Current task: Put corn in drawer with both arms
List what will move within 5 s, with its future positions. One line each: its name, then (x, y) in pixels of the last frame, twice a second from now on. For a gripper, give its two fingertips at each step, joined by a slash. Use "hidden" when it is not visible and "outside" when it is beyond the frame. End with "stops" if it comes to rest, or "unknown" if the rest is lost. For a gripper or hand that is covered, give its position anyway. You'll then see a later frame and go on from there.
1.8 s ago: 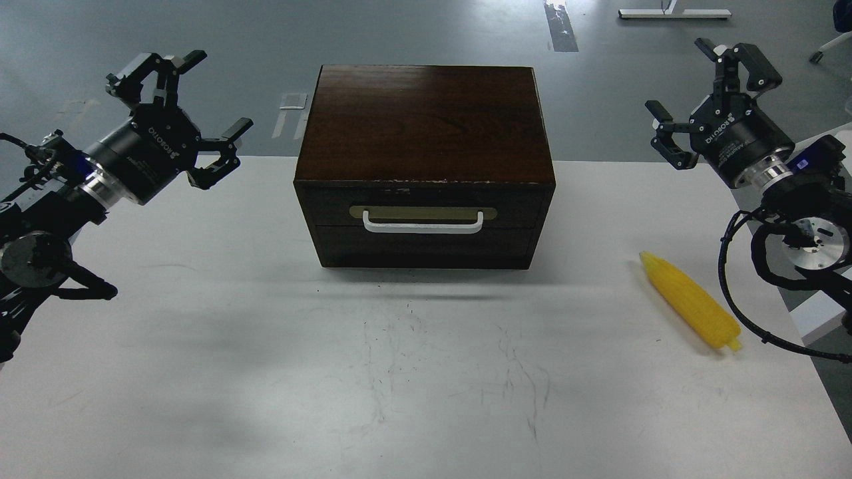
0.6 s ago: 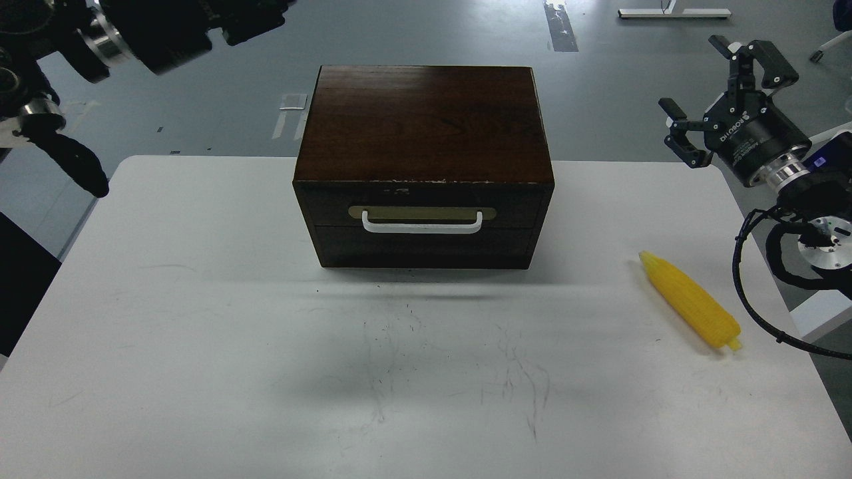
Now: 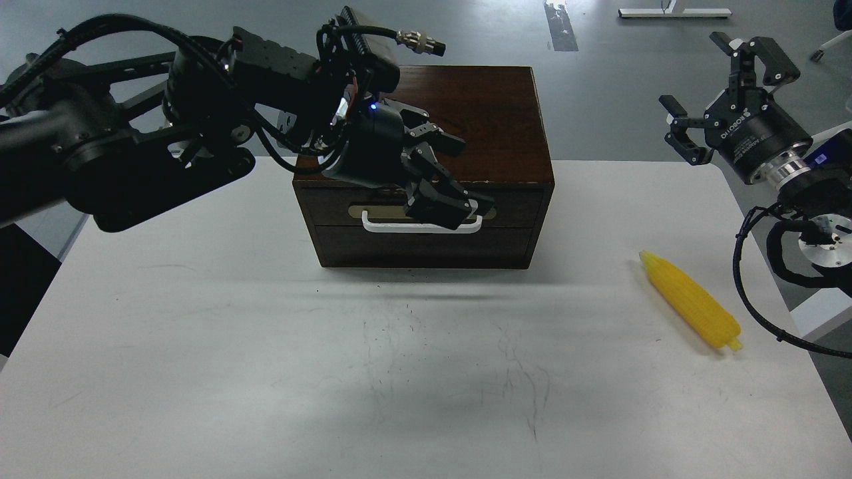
dark wooden drawer with white handle: (423, 208) (423, 208) (423, 208) (423, 209) (423, 224) (423, 242) stops
robot's left gripper: (484, 222)/(461, 167) (463, 260)/(450, 203) (443, 271)/(430, 217) (437, 284)/(425, 230) (453, 325)/(444, 266) (444, 373)/(442, 308) (432, 373)/(436, 306) (424, 357)/(432, 291) (430, 361)/(440, 293) (504, 259)/(485, 193) outside/(341, 55)
robot's right gripper: (717, 35)/(668, 93) (722, 34)/(672, 93) (725, 34)/(675, 92) (725, 35)/(675, 94) (727, 36)/(677, 95) (729, 35)/(679, 94) (729, 33)/(678, 92) (732, 34)/(681, 93) (733, 33)/(682, 92) (737, 31)/(686, 91) (724, 44)/(682, 104)

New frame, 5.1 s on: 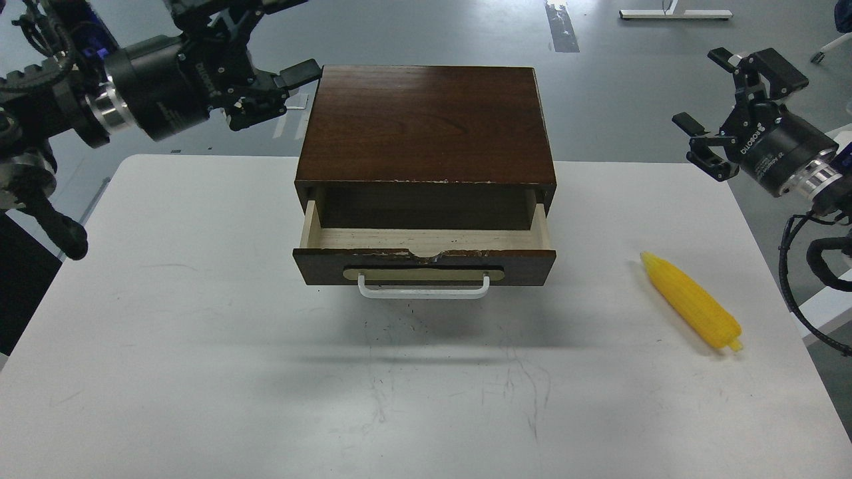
yellow corn cob: (691, 301) (691, 301) (691, 301) (691, 301) (682, 294) (666, 228) (564, 110) (451, 170) (417, 203) (422, 216) (427, 229)
robot's left gripper: outside/(300, 52) (179, 34)/(223, 100) (176, 32)/(223, 98) (174, 27)/(222, 94) (162, 23)/(211, 91) (162, 21)/(211, 89) (161, 18)/(211, 87) (162, 17)/(212, 85) (161, 17)/(210, 85) (156, 15)/(205, 84) (152, 15)/(203, 84)
robot's right gripper: (711, 55)/(678, 114) (699, 191)/(728, 212) (710, 276)/(752, 276) (692, 290)/(735, 283) (684, 309)/(693, 307) (663, 256)/(667, 255) (555, 125)/(558, 122) (441, 198)/(443, 189) (432, 229)/(439, 195) (428, 235)/(441, 178) (389, 48)/(435, 34)

